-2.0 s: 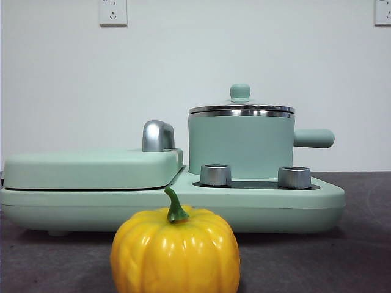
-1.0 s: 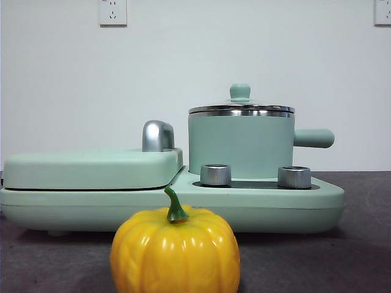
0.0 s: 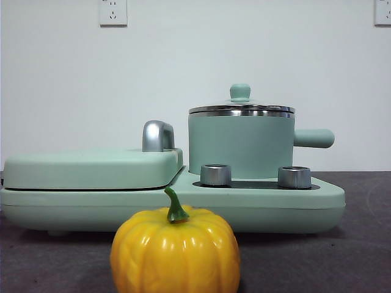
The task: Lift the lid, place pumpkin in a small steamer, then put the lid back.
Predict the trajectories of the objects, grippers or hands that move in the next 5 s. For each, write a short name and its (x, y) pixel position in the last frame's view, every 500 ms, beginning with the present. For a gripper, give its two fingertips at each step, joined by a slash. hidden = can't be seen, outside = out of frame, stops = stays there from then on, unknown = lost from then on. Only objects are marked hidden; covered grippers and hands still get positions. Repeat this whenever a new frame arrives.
left gripper: outside outside outside outside outside (151, 15)/(138, 25) (204, 33)/(188, 42) (242, 49)/(225, 58) (256, 70)/(238, 76) (254, 89)/(236, 93) (253, 95)/(241, 96)

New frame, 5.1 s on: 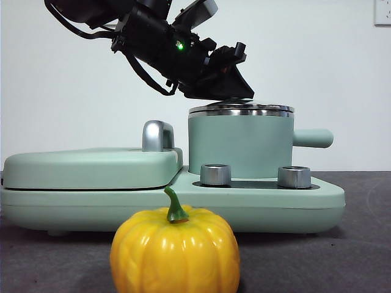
glass lid with green knob: (241, 104) (238, 98) (218, 57) (169, 36) (134, 16) (97, 14) (83, 7) stops
yellow toy pumpkin: (175, 253) (175, 253) (175, 253) (175, 253) (175, 253) (175, 253) (175, 253) (175, 253) (175, 253) (179, 238) (191, 178)
left gripper: (253, 95)/(244, 96) (250, 89)/(242, 90) (229, 40)/(220, 43) (180, 12)/(170, 16) (147, 0)/(136, 0) (110, 0)/(99, 0) (97, 0)/(87, 0) (98, 0)/(87, 0) outside outside outside
right gripper: outside outside outside outside (340, 18)/(337, 55) (251, 66)/(250, 92) (176, 155)/(188, 157) (161, 234)/(180, 218) (166, 268)/(184, 244) (169, 247)/(190, 227) (177, 160)/(208, 158)

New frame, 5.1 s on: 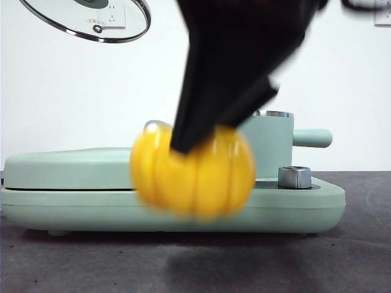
glass lid with green knob: (84, 4) (84, 4) (84, 4) (84, 4) (84, 4) (84, 4) (85, 10) (86, 12) (87, 13) (86, 13) (92, 14)
yellow toy pumpkin: (192, 170) (244, 58) (256, 29) (241, 68) (234, 103) (235, 130) (237, 148) (235, 152) (235, 153) hidden hidden
right gripper: (178, 150)/(211, 150) (227, 41)/(267, 43) (239, 16)/(281, 15) (223, 58)/(262, 52) (216, 95)/(252, 87) (216, 122)/(251, 114) (219, 140)/(252, 131) (217, 145)/(250, 135) (217, 136)/(252, 129) (232, 83)/(263, 89) (300, 31)/(333, 41)

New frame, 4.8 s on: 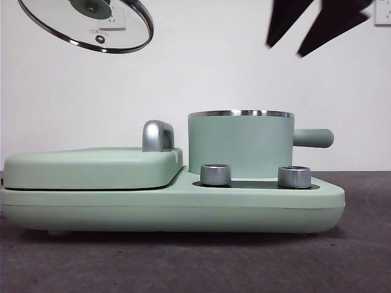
glass lid with green knob: (85, 15) (106, 12) (162, 21) (220, 49) (239, 83) (244, 99) (241, 102) stops
left gripper: (99, 0)/(89, 0) (120, 0)/(109, 0) (172, 1)/(162, 3) (231, 34)/(222, 37) (250, 70)/(241, 72) (255, 88)/(246, 91) (252, 93)/(243, 95) (254, 94)/(244, 97) (253, 96)/(242, 99) (241, 83)/(220, 86) (170, 81)/(145, 91)
right gripper: (269, 46)/(300, 56) (351, 4)/(388, 16) outside outside outside outside outside outside outside outside outside

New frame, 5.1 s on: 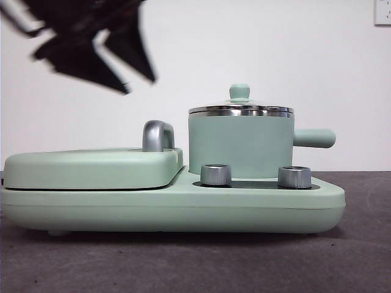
left gripper: (154, 81)/(128, 92) (31, 24)/(1, 36) (12, 37)/(0, 48) (11, 35)/(0, 46) outside outside outside outside outside outside outside
right gripper: outside (318, 55)/(350, 61) (330, 53)/(336, 55) (323, 44)/(329, 46) (320, 40)/(326, 43) (320, 40)/(326, 43) (320, 40)/(326, 43) (321, 39)/(327, 41) (323, 37)/(328, 39) outside outside

